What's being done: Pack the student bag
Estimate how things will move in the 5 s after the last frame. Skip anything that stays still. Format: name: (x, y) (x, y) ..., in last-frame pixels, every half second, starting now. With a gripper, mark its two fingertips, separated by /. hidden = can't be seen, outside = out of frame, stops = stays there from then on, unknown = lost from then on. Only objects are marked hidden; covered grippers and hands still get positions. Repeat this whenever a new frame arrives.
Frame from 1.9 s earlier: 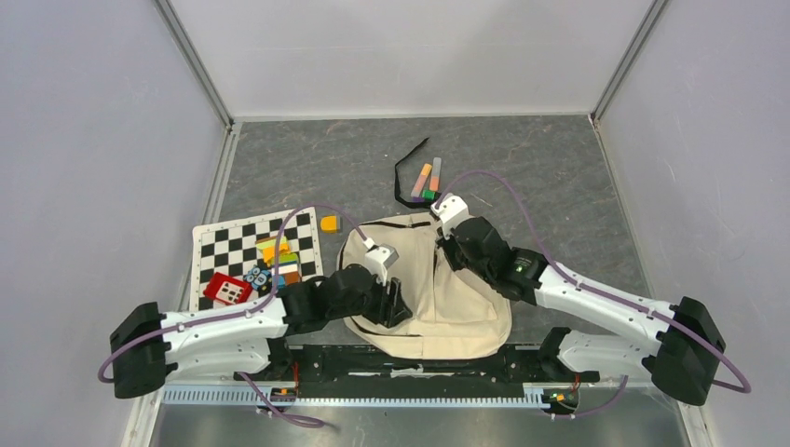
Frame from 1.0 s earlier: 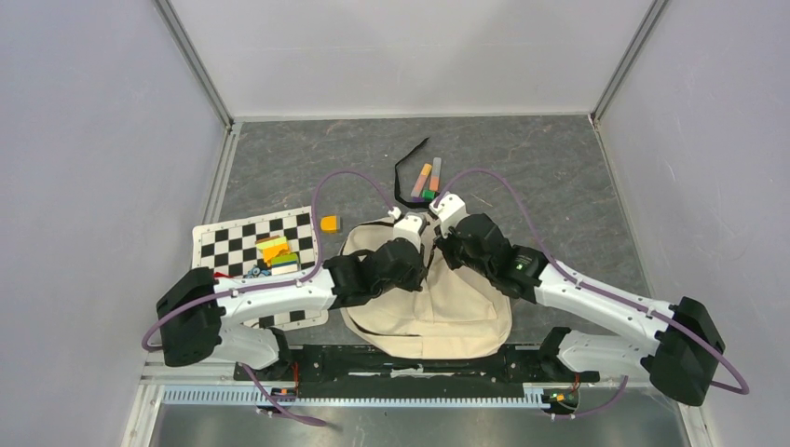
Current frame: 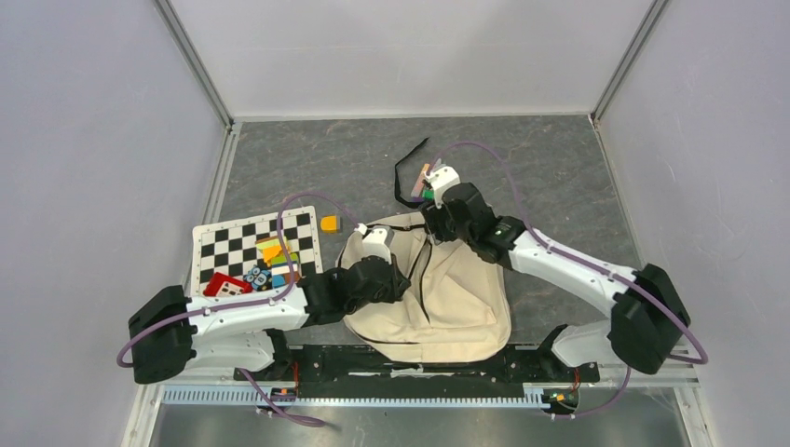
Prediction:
robot's left gripper: (409, 282)/(409, 282) (409, 282)/(409, 282) (409, 281)/(409, 281) (407, 281)/(407, 281) (408, 281)/(408, 281) (407, 282)/(407, 282) (406, 283)/(406, 283) (398, 282)/(411, 283) (329, 223)/(363, 220) (301, 205)/(330, 214) (315, 205)/(338, 220)
robot's right gripper: (431, 225)/(450, 213) (424, 248)/(451, 233) (425, 250)/(453, 235) (453, 243)/(479, 229) (424, 260)/(454, 241) (427, 278)/(451, 262) (455, 265)/(455, 265) (459, 264)/(459, 264) (454, 262)/(454, 262) stops

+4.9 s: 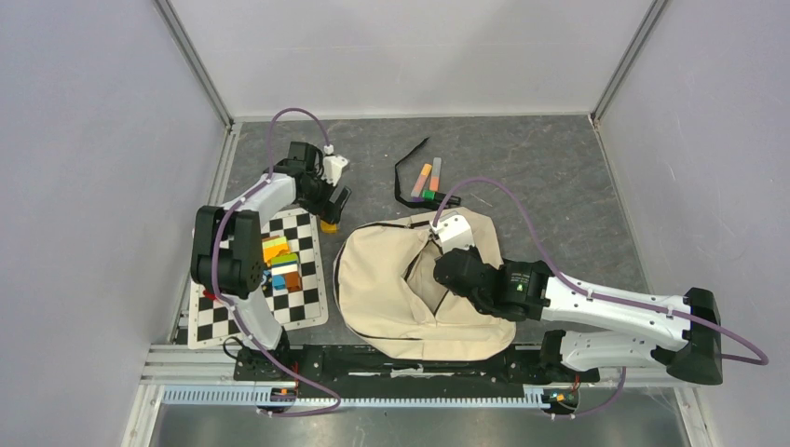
small yellow-orange eraser: (328, 225) (328, 226) (329, 226) (330, 226) (331, 222) hidden hidden hidden (436, 293) hidden hidden
robot's left gripper: (314, 206)/(338, 220) (324, 216)/(344, 231) (324, 222)/(344, 237) (324, 227)/(342, 236) (326, 222)/(344, 229) (329, 214)/(350, 220) (385, 265)/(404, 275) (417, 284)/(436, 293) (413, 282)/(434, 289) (418, 277)/(436, 281) (374, 206)/(404, 207)

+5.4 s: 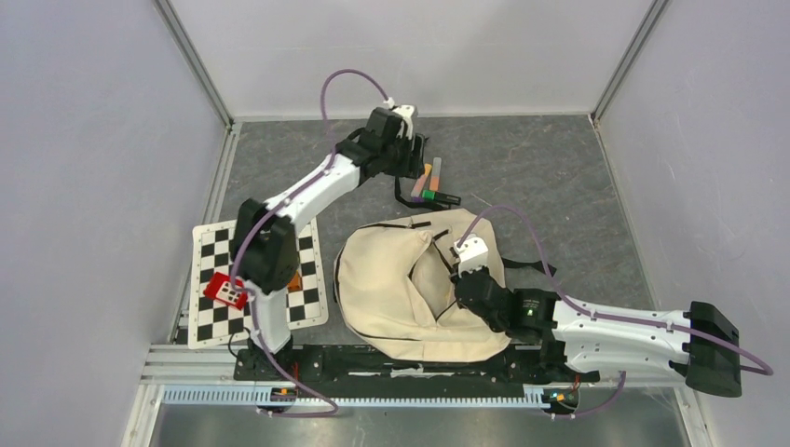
pink highlighter with orange cap: (421, 179) (421, 179) (421, 179) (418, 171) (418, 132) (415, 231) (409, 275) (431, 267) hidden hidden hidden
robot's left gripper: (402, 168)/(423, 172) (409, 172)/(425, 176) (411, 180)/(425, 184) (417, 183)/(420, 184) (419, 138)/(422, 138) (411, 239)/(414, 239) (404, 285)/(407, 285) (434, 270)/(437, 269) (450, 261)/(458, 260) (416, 246)/(443, 249) (383, 209)/(415, 208)
robot's right gripper: (454, 278)/(454, 278) (452, 278)/(452, 278) (452, 277)/(452, 277) (452, 277)/(452, 277) (453, 261)/(453, 261) (453, 251)/(453, 251) (456, 248)/(456, 248) (452, 248)/(452, 248) (452, 248)/(452, 248) (453, 248)/(453, 248) (456, 273)/(456, 273)

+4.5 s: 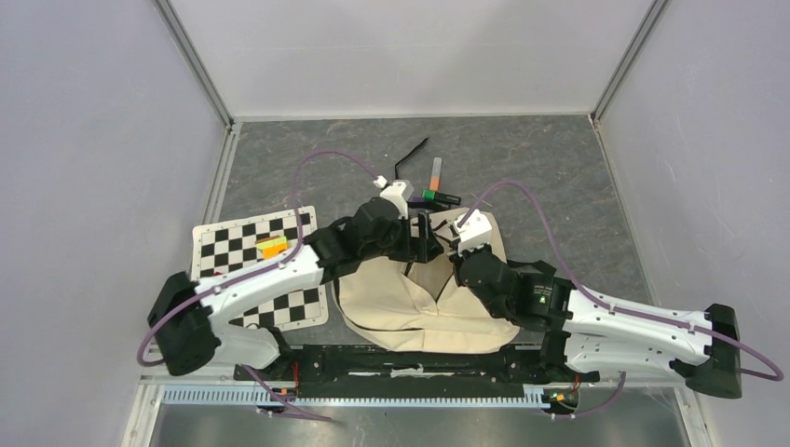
orange highlighter with grey cap: (434, 175) (434, 175) (434, 175) (434, 175) (435, 167) (436, 158) (420, 179) (422, 245) (440, 271) (457, 273) (471, 274)
robot's left gripper: (413, 245)/(441, 248) (384, 205)/(415, 205) (425, 173)/(450, 173) (424, 183)/(443, 184) (427, 187)/(434, 188) (428, 185)/(434, 186) (409, 203)/(416, 205) (401, 291)/(406, 293) (433, 279)/(439, 279) (444, 273)/(463, 273) (401, 245)/(432, 249)
robot's right gripper: (453, 248)/(453, 248) (456, 275)/(456, 275) (456, 284)/(456, 284) (456, 284)/(456, 284) (458, 282)/(458, 282) (461, 280)/(461, 280) (466, 264)/(466, 264) (465, 262)/(465, 262) (464, 261)/(464, 261) (465, 261)/(465, 261) (474, 269)/(474, 269)

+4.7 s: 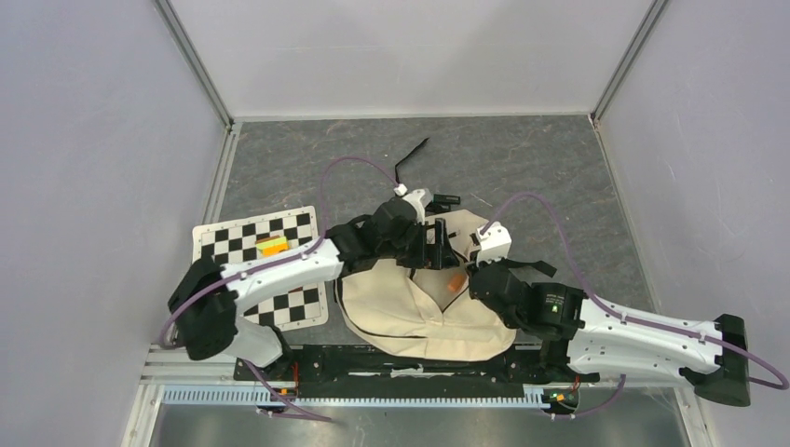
beige backpack: (425, 285) (450, 281) (475, 276) (504, 267) (516, 262) stops
orange highlighter with grey cap: (459, 279) (482, 270) (505, 261) hidden (531, 226) stops
black marker with green cap: (441, 198) (441, 198) (441, 198) (441, 198) (441, 198) (441, 198) (442, 197) (446, 194) (451, 192) (478, 220) (501, 239)
robot's left gripper: (430, 260)/(457, 262) (357, 240)/(391, 240) (382, 277)/(401, 278) (459, 284)/(478, 292) (407, 204)/(437, 206) (427, 181)/(446, 193) (430, 192)/(443, 204) (436, 199)/(441, 204) (431, 198)/(437, 203) (481, 239)/(487, 246) (497, 244)/(504, 248)
robot's right gripper: (468, 265)/(468, 265) (486, 260)/(486, 260) (518, 228)/(518, 228) (542, 201)/(542, 201) (547, 196)/(547, 196) (538, 197)/(538, 197) (534, 199)/(534, 199) (534, 200)/(534, 200) (531, 202)/(531, 202) (529, 204)/(529, 204) (525, 205)/(525, 205)

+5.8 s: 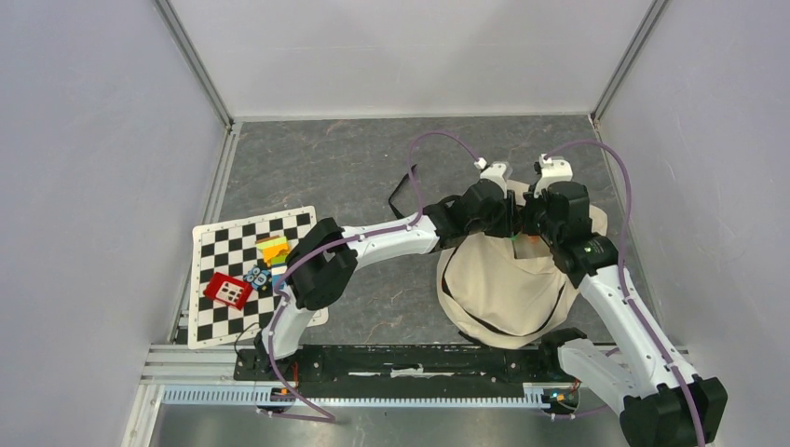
beige backpack: (517, 264) (517, 264) (517, 264) (519, 262) (520, 261) (520, 261) (520, 261) (520, 261) (519, 261) (499, 261) (441, 262)
orange highlighter with grey cap: (532, 230) (532, 230) (532, 230) (533, 229) (533, 228) (533, 228) (533, 228) (533, 228) (533, 228) hidden (439, 230)
black marker with green cap: (515, 232) (517, 231) (519, 232) (521, 232) (521, 232) (521, 232) (521, 232) (521, 232) (520, 232) (495, 230) (426, 232)
black marker with purple cap: hidden hidden hidden (430, 221) (430, 221) (430, 221) (430, 221) (429, 219) (422, 203) (417, 229) (390, 254)
robot's left gripper: (515, 223)/(523, 224) (518, 227)/(526, 227) (505, 228)/(527, 235) (441, 189)/(469, 205) (410, 193)/(433, 208) (413, 200)/(433, 217) (416, 208)/(434, 226) (422, 220)/(428, 227) (416, 200)/(423, 206) (414, 231)/(421, 235) (387, 256)/(394, 258)
robot's right gripper: (522, 211)/(522, 211) (523, 210)/(523, 210) (524, 210)/(524, 210) (542, 206)/(542, 206) (545, 206)/(545, 206) (544, 207)/(544, 207) (544, 207)/(544, 207) (544, 206)/(544, 206) (540, 207)/(540, 207) (487, 214)/(487, 214) (422, 209)/(422, 209)

